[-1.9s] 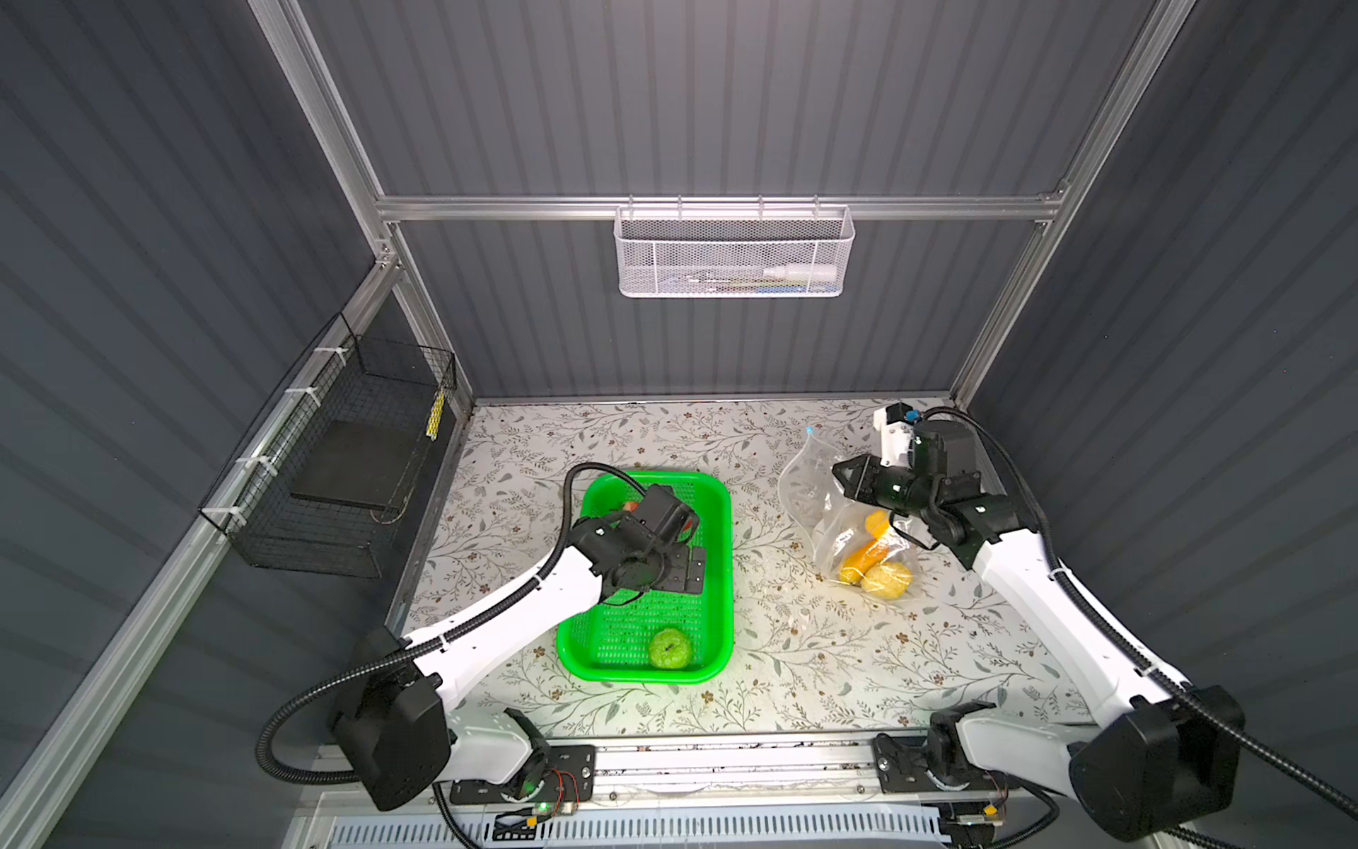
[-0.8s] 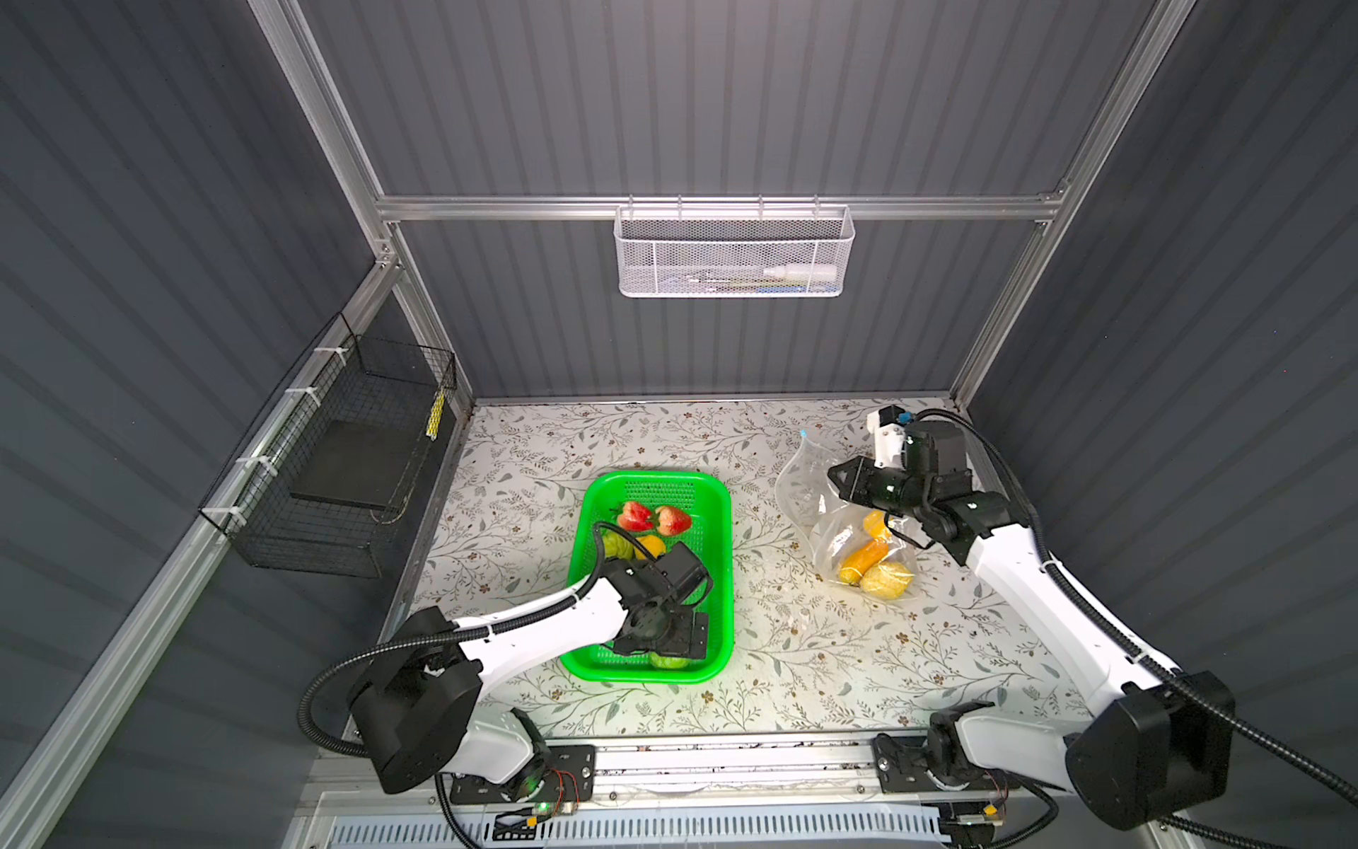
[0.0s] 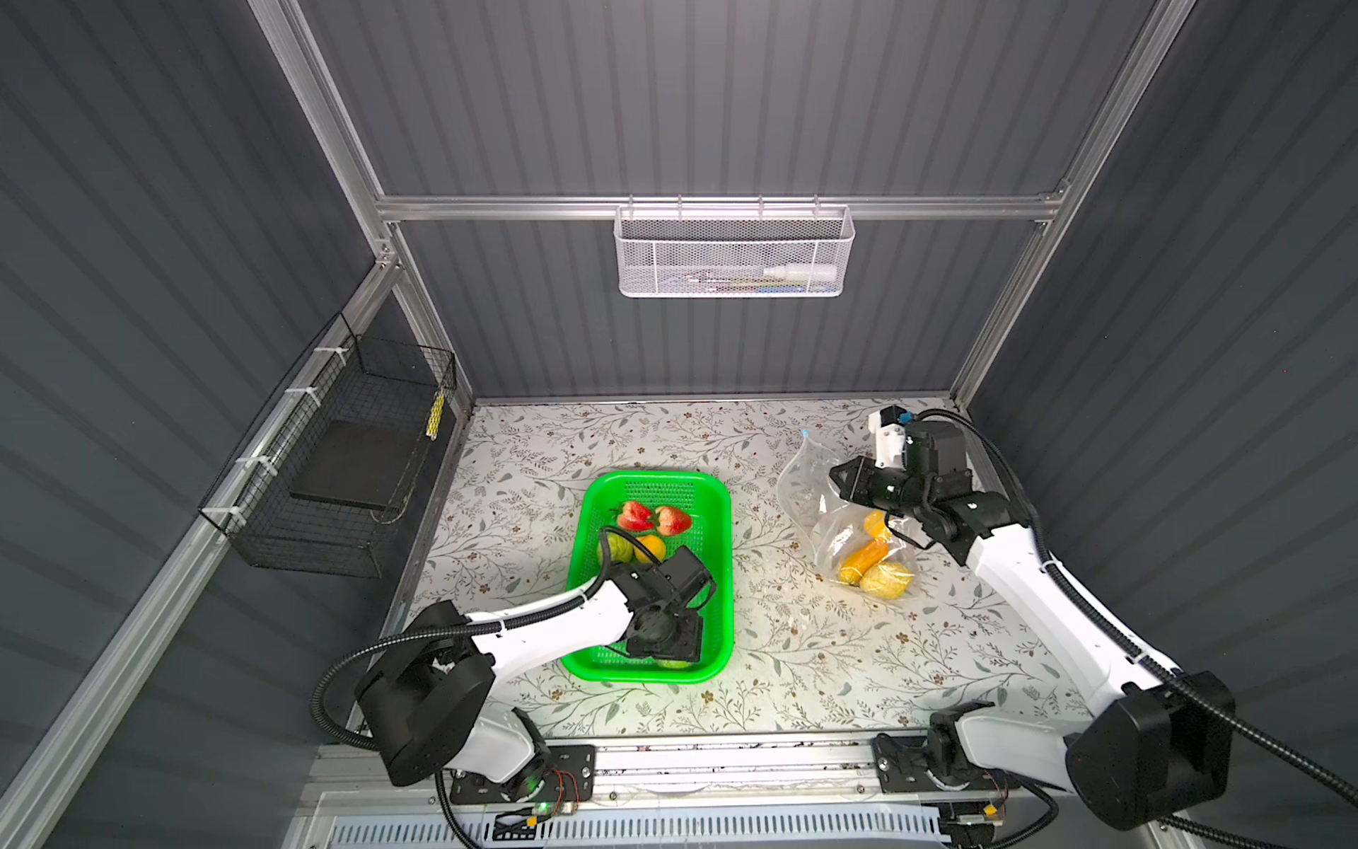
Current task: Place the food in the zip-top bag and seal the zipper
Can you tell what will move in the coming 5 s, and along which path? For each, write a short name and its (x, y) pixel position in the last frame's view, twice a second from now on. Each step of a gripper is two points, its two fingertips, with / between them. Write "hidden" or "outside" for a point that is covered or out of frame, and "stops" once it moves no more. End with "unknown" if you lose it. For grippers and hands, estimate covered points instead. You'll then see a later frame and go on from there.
green apple: (675, 649) hidden (728, 482) (788, 480) (808, 484) (814, 498) (830, 517) (847, 537) stops
robot's left gripper: (660, 650)/(696, 652) (656, 563)/(692, 563) (714, 481)/(746, 481) (798, 467)/(825, 472) (796, 477)/(825, 479) (772, 497)/(806, 500) (764, 499)/(808, 503) (743, 466)/(789, 468) (658, 488)/(707, 483) (633, 522)/(683, 513) (641, 540)/(689, 530)

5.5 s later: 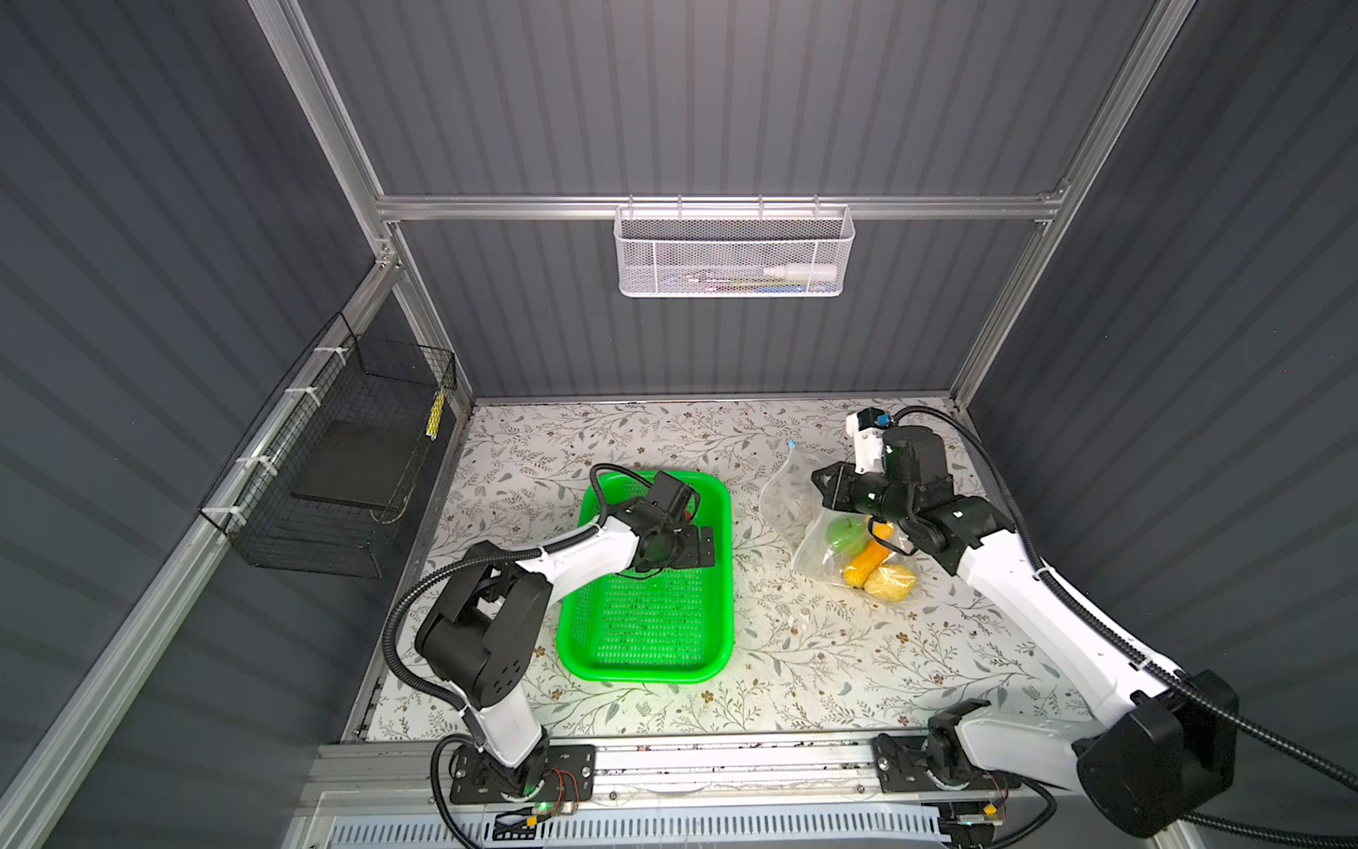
small orange fruit: hidden hidden (685, 543) (692, 537) (690, 537) hidden hidden hidden hidden (694, 492) (735, 488)
robot's left gripper: (663, 558)/(711, 553) (652, 557)/(701, 551) (665, 536)/(713, 528) (669, 534)/(714, 528) (669, 533)/(703, 530) (645, 549)/(689, 550) (655, 550)/(695, 551) (661, 545)/(699, 546) (667, 542)/(692, 542) (665, 522)/(692, 522) (740, 488)/(762, 493)

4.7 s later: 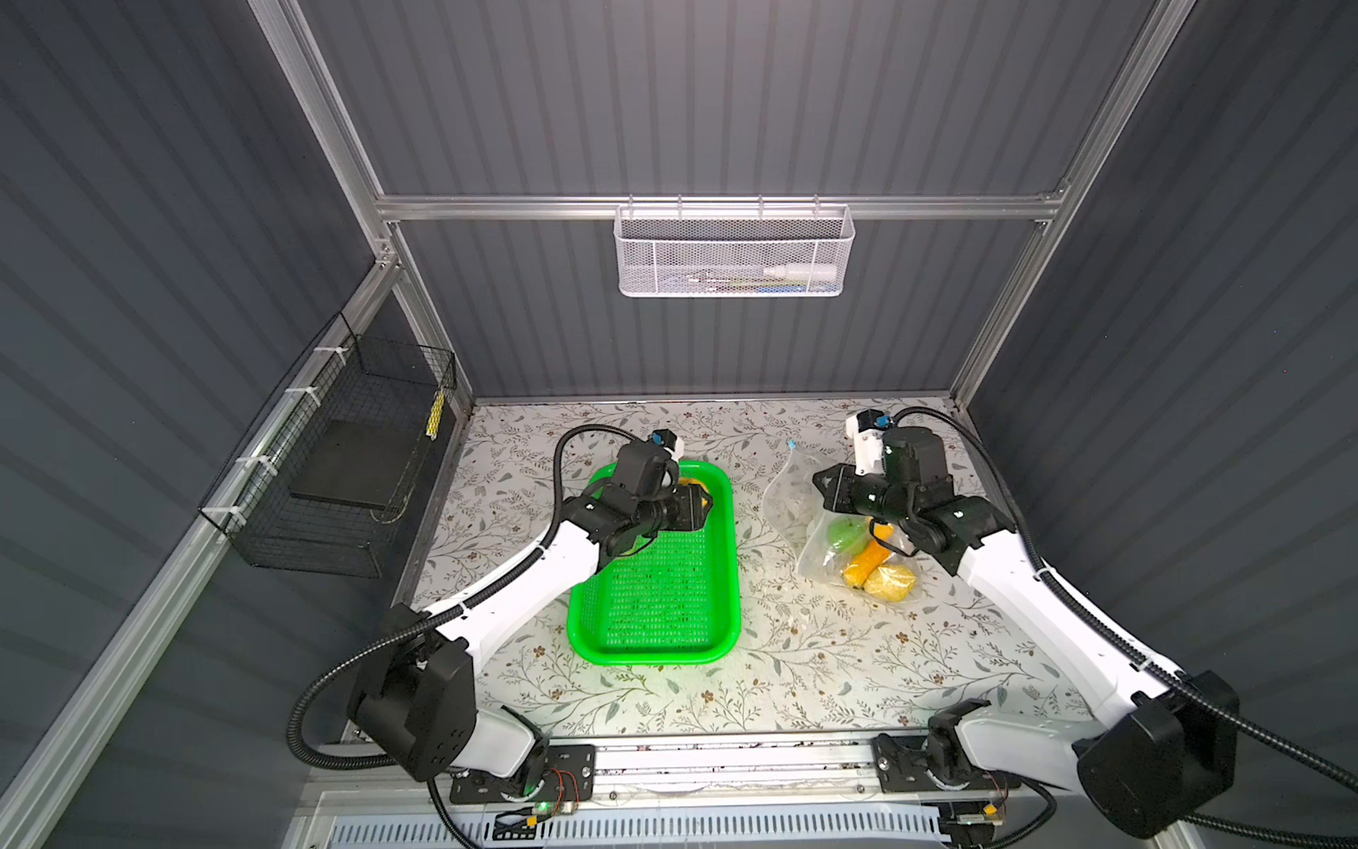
small orange fruit: (694, 492) (759, 491) (786, 498) (805, 527) (830, 562) stops
robot's left gripper: (687, 503)/(713, 503) (770, 492)/(791, 500) (783, 504)/(804, 510) (761, 507)/(792, 514) (752, 502)/(792, 511) (676, 473)/(721, 470) (615, 498)/(667, 495) (603, 513)/(655, 512) (606, 528)/(657, 526) (624, 531)/(674, 527) (614, 538)/(664, 535)

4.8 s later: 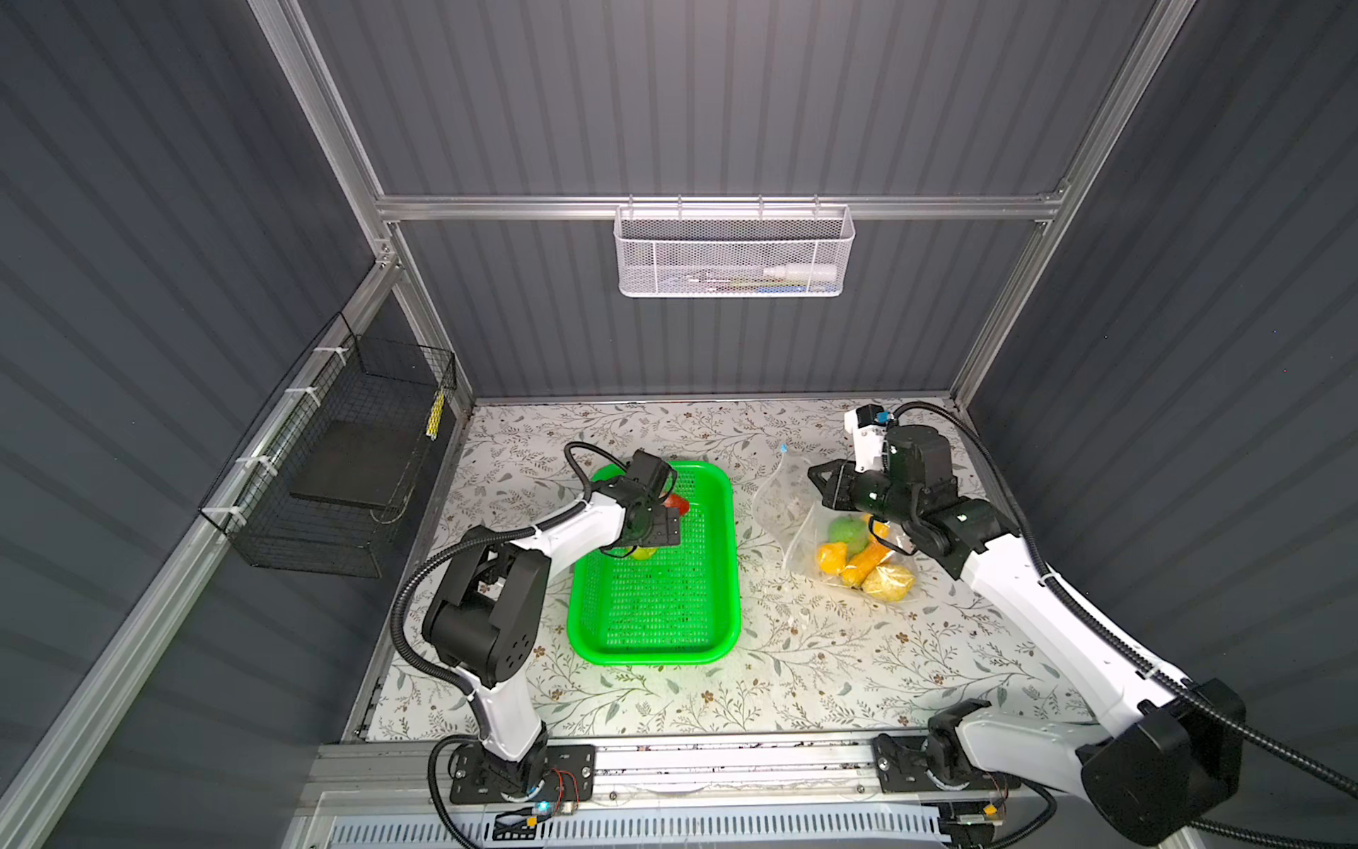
yellow-green pear: (639, 543) (639, 543) (639, 543) hidden (732, 486) (783, 497) (783, 504) (788, 516) (795, 532) (803, 547) (804, 550)
robot's left gripper: (619, 536)/(668, 532) (615, 540)/(663, 538) (623, 542)/(654, 540) (634, 510)/(665, 507) (722, 488)/(750, 495) (777, 496)/(800, 507) (780, 502)/(805, 513) (767, 512)/(797, 525) (761, 487)/(800, 504) (690, 455)/(738, 461) (644, 477)/(691, 480)

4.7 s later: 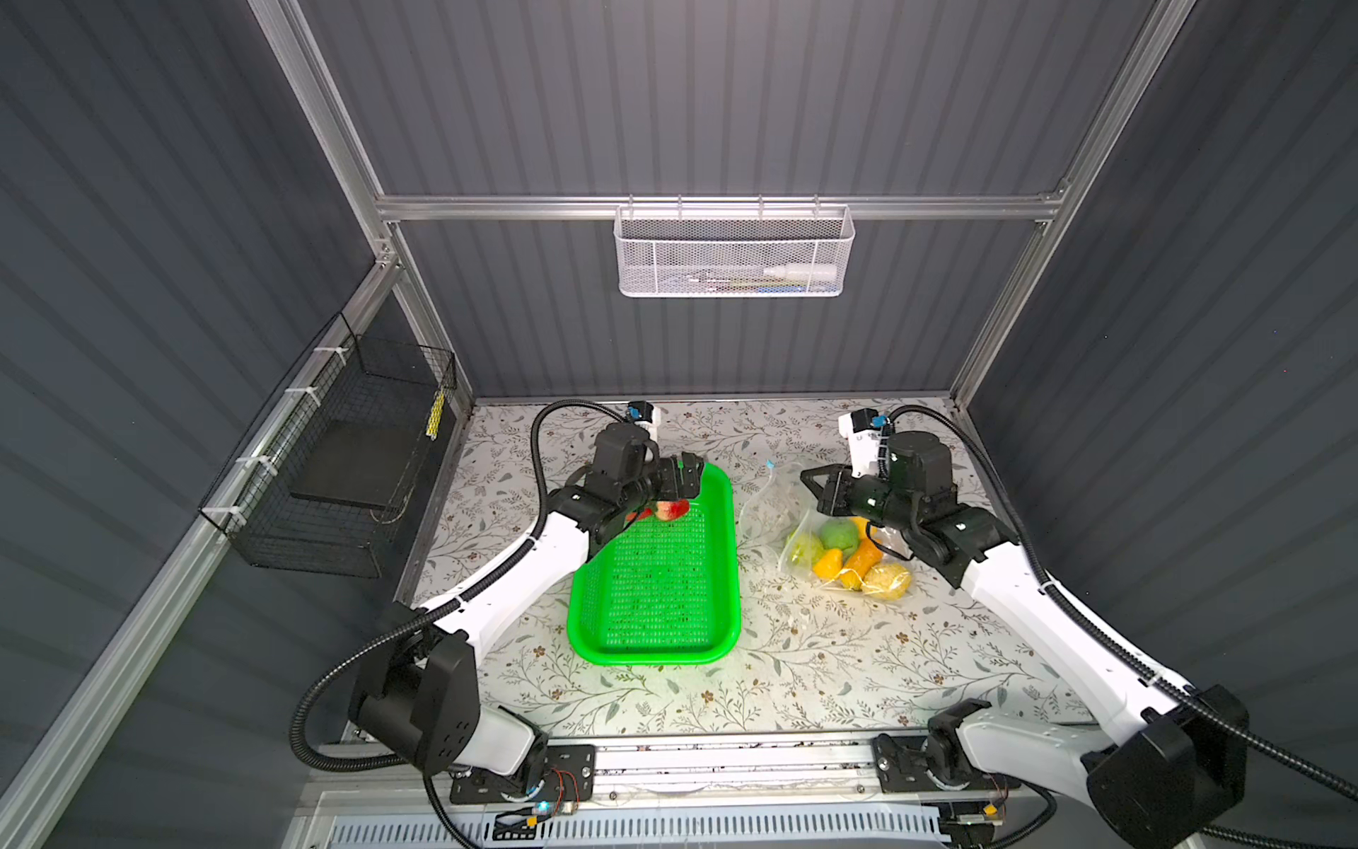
red peach: (673, 507) (673, 507) (673, 507) (685, 509) (692, 513) hidden hidden hidden hidden (714, 467) (758, 468)
robot's left gripper: (653, 463)/(702, 463) (647, 490)/(691, 496) (657, 491)/(699, 499) (674, 503)/(713, 506) (660, 497)/(702, 502) (672, 502)/(708, 515) (683, 504)/(711, 516) (677, 506)/(706, 520) (680, 507)/(704, 518) (698, 468)/(724, 476) (754, 463)/(776, 470)

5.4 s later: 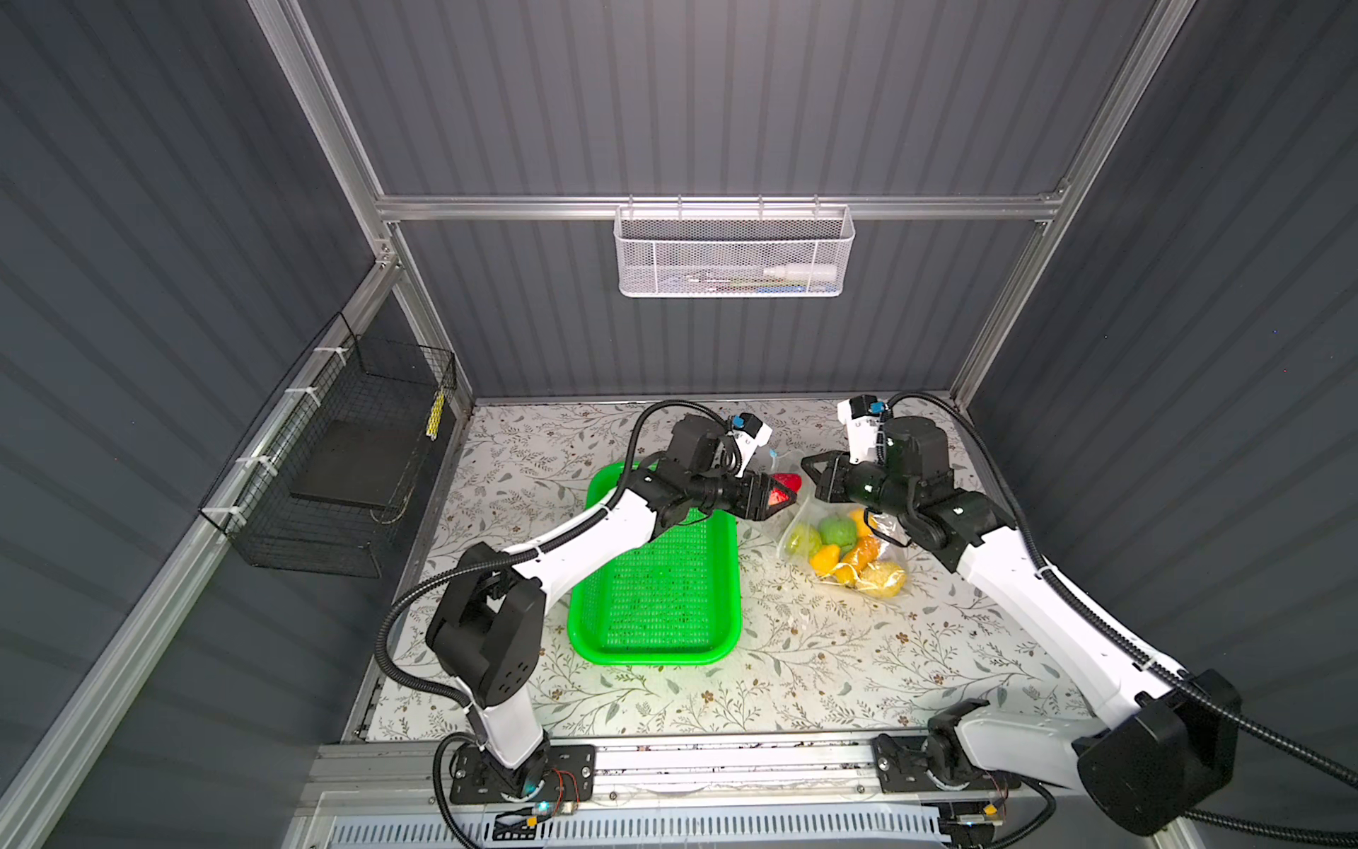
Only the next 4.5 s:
red peach: (783, 490) (784, 511) (787, 526) stops
robot's left gripper: (771, 490)/(793, 497) (776, 494)/(801, 500) (763, 484)/(800, 492) (677, 463)/(727, 463) (621, 506)/(672, 494) (626, 502)/(675, 500) (630, 493)/(677, 498) (648, 507)/(694, 503) (641, 479)/(689, 485) (631, 496)/(676, 508)

